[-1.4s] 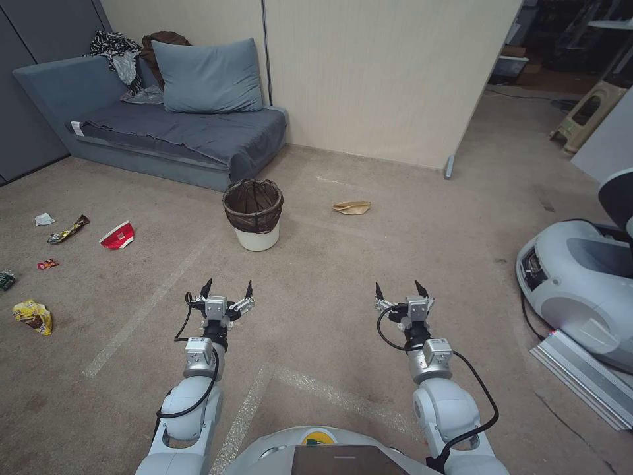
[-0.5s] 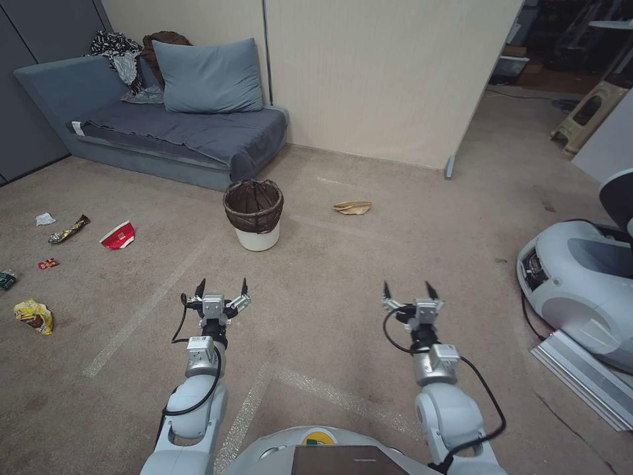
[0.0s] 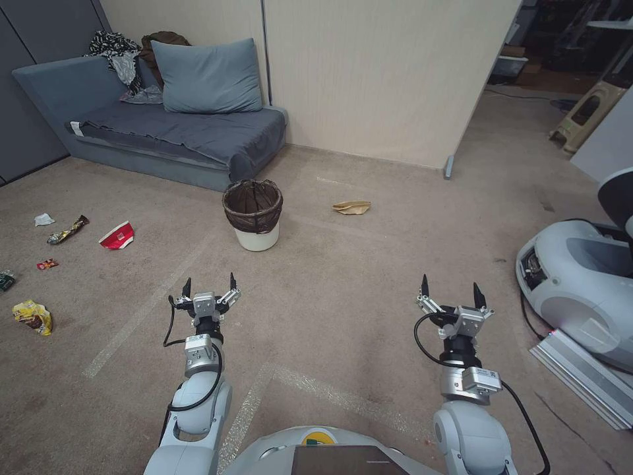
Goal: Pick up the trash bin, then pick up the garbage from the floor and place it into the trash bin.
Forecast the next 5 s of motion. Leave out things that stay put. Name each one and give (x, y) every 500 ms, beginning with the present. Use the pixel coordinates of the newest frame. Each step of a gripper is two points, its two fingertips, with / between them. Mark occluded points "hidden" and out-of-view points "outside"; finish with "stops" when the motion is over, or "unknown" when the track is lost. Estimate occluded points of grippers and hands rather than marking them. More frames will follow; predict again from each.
white trash bin with dark liner: (253, 215) (252, 218) (250, 221) (248, 227) (244, 242) (239, 258) (234, 276) (229, 295) (226, 311) stops
brown paper bag: (352, 208) (352, 210) (351, 212) (352, 216) (354, 229) (357, 241) (360, 255) (363, 268) (366, 280) stops
robot's left gripper: (192, 277)/(233, 271) (192, 277)/(233, 272) (191, 277)/(233, 271) (191, 277)/(233, 271) (188, 277)/(231, 271) (188, 277)/(231, 271) (185, 276)/(228, 270) (184, 275)/(227, 268) (182, 274)/(226, 268) (179, 273)/(223, 266) (160, 268)/(204, 260)
robot's right gripper: (475, 284)/(427, 275) (468, 283)/(421, 276) (462, 283)/(416, 277) (463, 282)/(416, 276) stops

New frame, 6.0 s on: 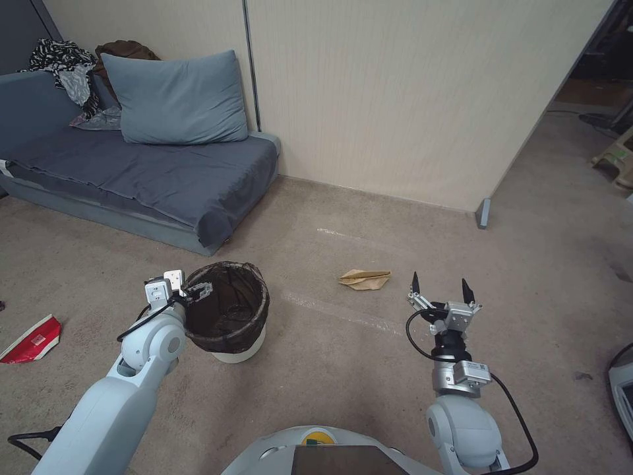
white trash bin with dark liner: (226, 311) (226, 311) (226, 311) (226, 311) (228, 309) (228, 300) (231, 296) (248, 278) (266, 286) (276, 302) (283, 316)
robot's left gripper: (169, 286)/(208, 277) (171, 287)/(209, 277) (165, 294)/(202, 284) (168, 297)/(204, 288) (179, 297)/(197, 292) (189, 296)/(192, 295) (191, 291)/(193, 291) (210, 267)/(212, 267) (222, 271)/(223, 270) (235, 285)/(237, 285) (243, 303)/(244, 303)
robot's right gripper: (462, 279)/(416, 272) (459, 281)/(414, 273) (458, 281)/(413, 273) (459, 281)/(414, 273) (459, 281)/(414, 273) (460, 281)/(414, 273) (462, 281)/(416, 272) (468, 279)/(421, 269) (474, 278)/(426, 268) (485, 278)/(435, 267) (489, 276)/(438, 266)

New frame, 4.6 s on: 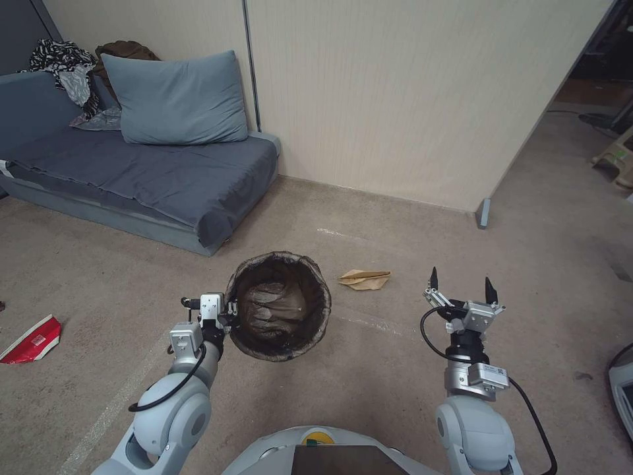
white trash bin with dark liner: (278, 306) (284, 318) (289, 328) (289, 325) (289, 323) (288, 321) (287, 319) (284, 318) (282, 317) stops
brown paper bag: (366, 280) (366, 280) (366, 280) (367, 283) (369, 295) (371, 303) (372, 310) stops
robot's left gripper: (237, 290)/(238, 290) (244, 307)/(246, 307) (247, 313)/(249, 313) (246, 311)/(248, 310) (246, 309)/(248, 309) (246, 308)/(247, 308) (245, 306)/(247, 305) (243, 306)/(244, 305) (240, 304)/(241, 303) (237, 302)/(239, 301) (236, 299)/(237, 299)
robot's right gripper: (486, 278)/(436, 267) (490, 277)/(439, 267) (491, 276)/(439, 266) (489, 276)/(438, 267) (489, 276)/(437, 266) (489, 275)/(438, 265) (488, 275)/(436, 266) (481, 269)/(432, 270) (462, 260)/(424, 274) (432, 264)/(408, 286) (410, 273)/(391, 299)

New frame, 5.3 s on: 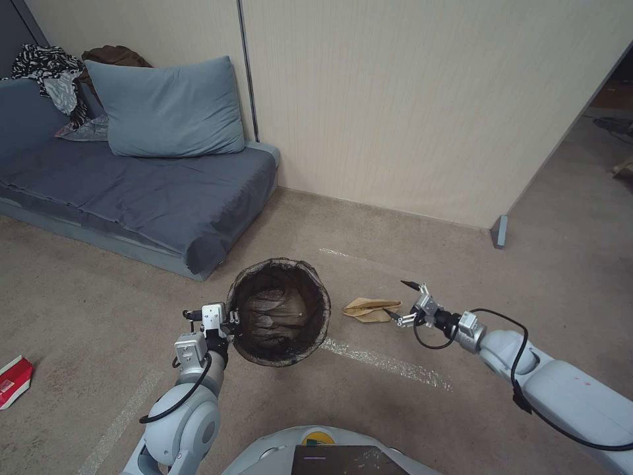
robot's right gripper: (402, 281)/(384, 307) (393, 295)/(376, 320) (399, 301)/(381, 324) (402, 303)/(384, 325) (407, 306)/(389, 326) (408, 303)/(389, 322) (408, 294)/(388, 312) (400, 288)/(382, 305) (390, 291)/(372, 309) (385, 297)/(367, 315) (384, 296)/(366, 313)

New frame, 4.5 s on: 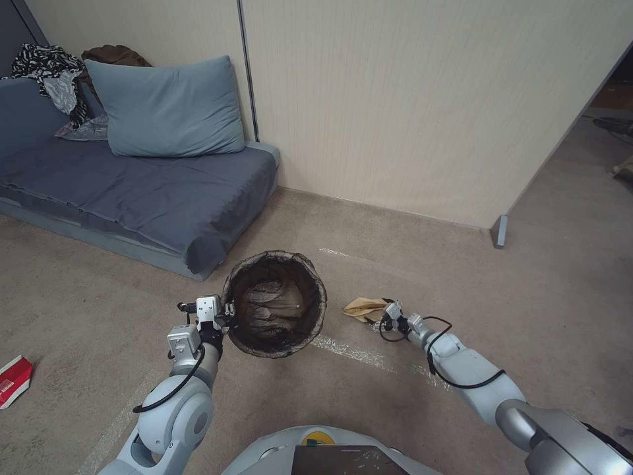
white trash bin with dark liner: (274, 304) (275, 302) (275, 300) (276, 299) (277, 300) (286, 308) (296, 316) (306, 324) (307, 324) (307, 321) (307, 317)
brown paper bag: (370, 310) (372, 308) (373, 306) (377, 302) (381, 298) (371, 261) (360, 223) (350, 186) (307, 251) (297, 281) (295, 296)
robot's left gripper: (233, 292)/(235, 291) (234, 289)/(235, 289) (234, 287)/(236, 287) (235, 286)/(237, 286) (236, 286)/(238, 286) (242, 292)/(243, 291) (255, 300)/(257, 300) (260, 301)/(262, 301) (266, 304)/(268, 304) (266, 301)/(268, 301) (265, 298)/(267, 298)
robot's right gripper: (385, 297)/(367, 315) (384, 296)/(366, 313) (382, 299)/(371, 308) (378, 298)/(378, 298) (379, 298)/(379, 298) (403, 253)/(403, 253) (432, 171)/(432, 171) (419, 155)/(419, 155) (336, 220)/(336, 221) (300, 288)/(300, 288) (299, 296)/(299, 296)

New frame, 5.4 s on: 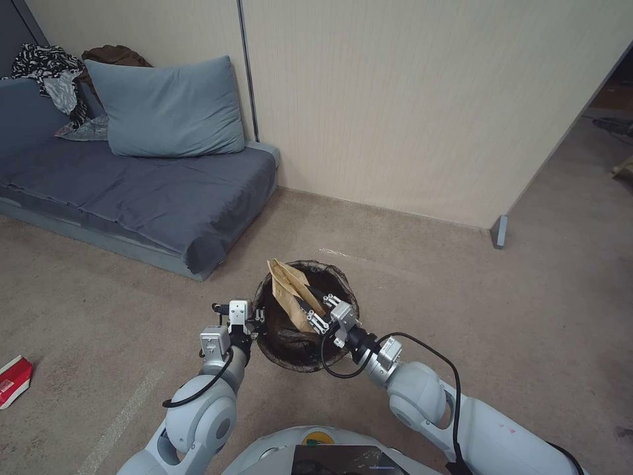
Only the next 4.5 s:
white trash bin with dark liner: (307, 316) (304, 315) (303, 315) (297, 312) (293, 310) stops
brown paper bag: (296, 295) (288, 313) (285, 321) (278, 318) (274, 317) stops
robot's left gripper: (265, 297)/(267, 297) (264, 297)/(266, 297) (264, 298)/(265, 297) (258, 295)/(259, 295) (251, 292)/(252, 292) stops
robot's right gripper: (305, 288)/(296, 297) (315, 280)/(289, 305) (365, 235)/(329, 257) (441, 227)/(395, 235) (456, 278)/(410, 277) (458, 282)/(412, 279) (456, 279)/(409, 276) (453, 278)/(406, 275) stops

